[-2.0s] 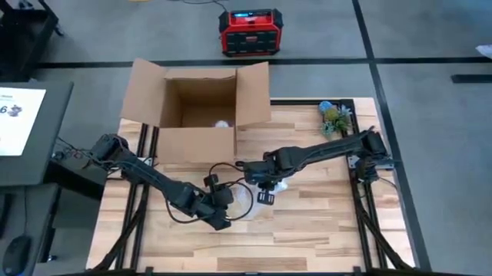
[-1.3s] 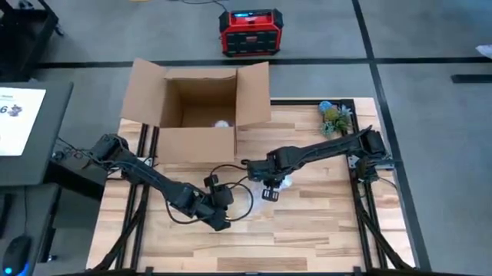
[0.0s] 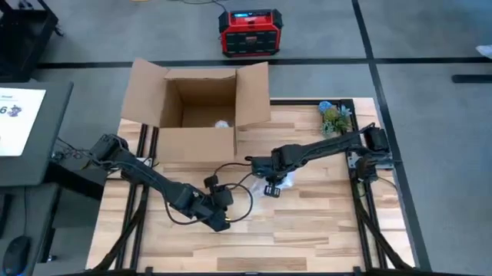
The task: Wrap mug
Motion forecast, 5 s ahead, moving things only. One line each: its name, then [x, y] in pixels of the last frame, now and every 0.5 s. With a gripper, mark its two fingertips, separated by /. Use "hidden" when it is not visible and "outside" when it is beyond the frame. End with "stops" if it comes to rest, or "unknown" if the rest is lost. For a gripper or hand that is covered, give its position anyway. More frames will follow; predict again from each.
right gripper: [268, 173]/[268, 180] [270, 173]/[271, 184] [271, 174]/[271, 182] [269, 174]/[270, 182] [268, 173]/[268, 184] [269, 173]/[270, 182] [271, 173]/[271, 183] [273, 172]/[272, 181] [270, 176]/[270, 184] [268, 180]/[268, 187] [267, 183]/[267, 190]

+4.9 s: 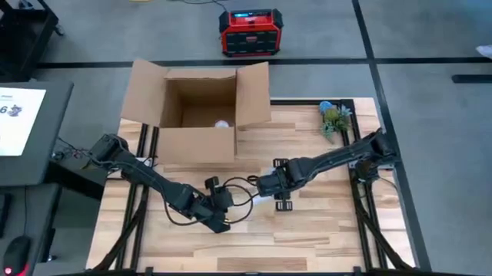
cardboard box: [198, 112] [198, 112] [198, 112] [198, 112] [198, 112] [199, 111] [214, 116] [245, 133] [249, 145] [250, 157] [250, 160]
bubble-wrapped mug: [271, 185] [273, 186] [274, 188] [291, 193] [292, 194] [298, 199] [307, 208] [316, 224] [308, 206] [298, 184] [280, 171]
small white-topped container: [222, 127] [222, 127] [222, 127] [222, 127] [222, 127] [222, 127] hidden [262, 159] [263, 166] [264, 174] [263, 176]
left gripper: [228, 192]/[230, 195] [238, 188]/[239, 191] [249, 183]/[249, 186] [243, 174]/[242, 180] [231, 149]/[229, 161] [218, 119]/[216, 130] [228, 137]/[227, 142] [247, 166]/[246, 170] [249, 173]/[248, 177] [249, 177]/[248, 181] [237, 171]/[238, 182]
right gripper: [266, 182]/[267, 189] [269, 186]/[270, 192] [272, 189]/[273, 194] [289, 197]/[291, 202] [291, 196]/[293, 201] [298, 202]/[299, 207] [308, 208]/[310, 214] [321, 219]/[323, 225] [315, 204]/[317, 211] [308, 186]/[309, 194] [287, 173]/[288, 180]

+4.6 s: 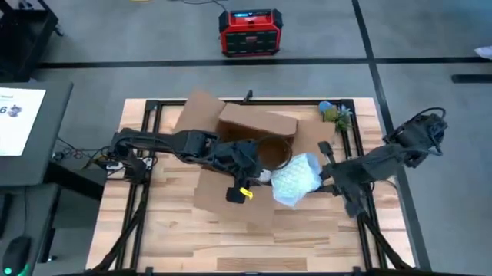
cardboard box: [251, 159] [250, 160] [250, 160] [248, 159] [248, 159] [248, 159] [248, 159] [248, 159] [249, 157] [250, 155] [254, 141]
bubble-wrapped mug: [296, 179] [276, 169] [255, 159] [253, 155] [253, 153] [254, 152] [254, 152] [254, 152] [254, 150] [255, 149] [259, 138]
small white-topped container: [264, 176] [263, 176] [263, 177] [262, 177] [262, 177] [262, 177] [262, 176] [262, 176] [263, 175] [264, 173] [268, 161]
left gripper: [249, 178]/[248, 182] [234, 169]/[236, 182] [220, 160]/[223, 182] [219, 167]/[220, 189] [213, 179]/[212, 198] [190, 207]/[188, 223] [182, 227]/[181, 241] [217, 220]/[217, 228] [218, 212]/[222, 218] [220, 203]/[227, 207] [226, 178]/[235, 181]
right gripper: [306, 182]/[307, 190] [282, 171]/[283, 177] [258, 159]/[258, 165] [256, 153]/[256, 165] [258, 151]/[259, 167] [276, 161]/[281, 175] [298, 177]/[305, 193] [292, 186]/[298, 200] [293, 186]/[299, 200] [294, 186]/[299, 200] [289, 161]/[290, 176]

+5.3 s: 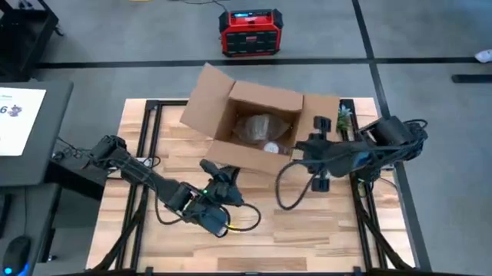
cardboard box: [258, 130] [258, 128] [258, 127] [257, 128] [256, 131] [256, 134] [259, 143] [268, 151] [275, 156] stops
left gripper: [231, 165]/[241, 167] [241, 137]/[250, 136] [245, 140]/[253, 140] [247, 143]/[255, 143] [215, 159]/[223, 164] [193, 170]/[201, 176] [193, 151]/[211, 171] [214, 143]/[225, 172] [225, 158]/[234, 158] stops
right gripper: [291, 147]/[291, 162] [301, 123]/[298, 133] [291, 90]/[288, 102] [270, 101]/[266, 112] [265, 107]/[261, 117] [263, 114]/[260, 123] [262, 125]/[260, 134] [263, 135]/[262, 144] [281, 136]/[280, 146] [336, 123]/[333, 134] [334, 145]/[331, 156]

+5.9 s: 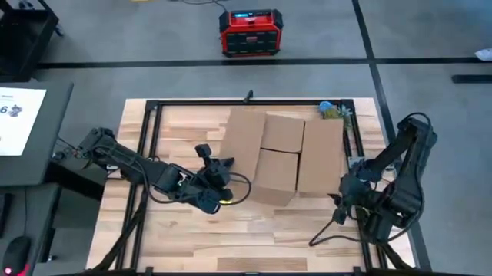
cardboard box: [275, 156] [264, 155] [254, 153] [250, 152] [246, 152] [244, 152] [242, 152] [243, 150] [247, 150] [250, 144] [249, 141]
left gripper: [227, 159]/[234, 159] [231, 163]/[239, 164] [235, 167]/[242, 167] [235, 167]/[243, 168] [235, 167]/[243, 168] [223, 176]/[227, 179] [212, 179]/[213, 183] [207, 161]/[209, 165] [213, 164]/[214, 168] [213, 188]/[213, 191] [213, 195]/[213, 198]
right gripper: [331, 184]/[328, 195] [307, 180]/[304, 190] [290, 176]/[286, 186] [297, 168]/[298, 180] [295, 148]/[298, 162] [271, 148]/[271, 160] [250, 149]/[250, 160] [242, 151]/[243, 162] [237, 142]/[237, 152] [240, 133]/[240, 142] [240, 130]/[239, 139]

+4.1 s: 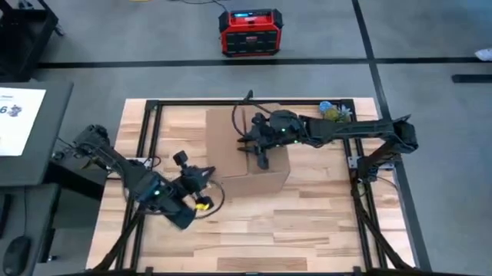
left gripper: [214, 166]/[215, 169] [212, 193]/[212, 196] [213, 195]/[214, 198] stops
right gripper: [237, 140]/[237, 150] [241, 131]/[241, 140] [240, 130]/[239, 139] stops

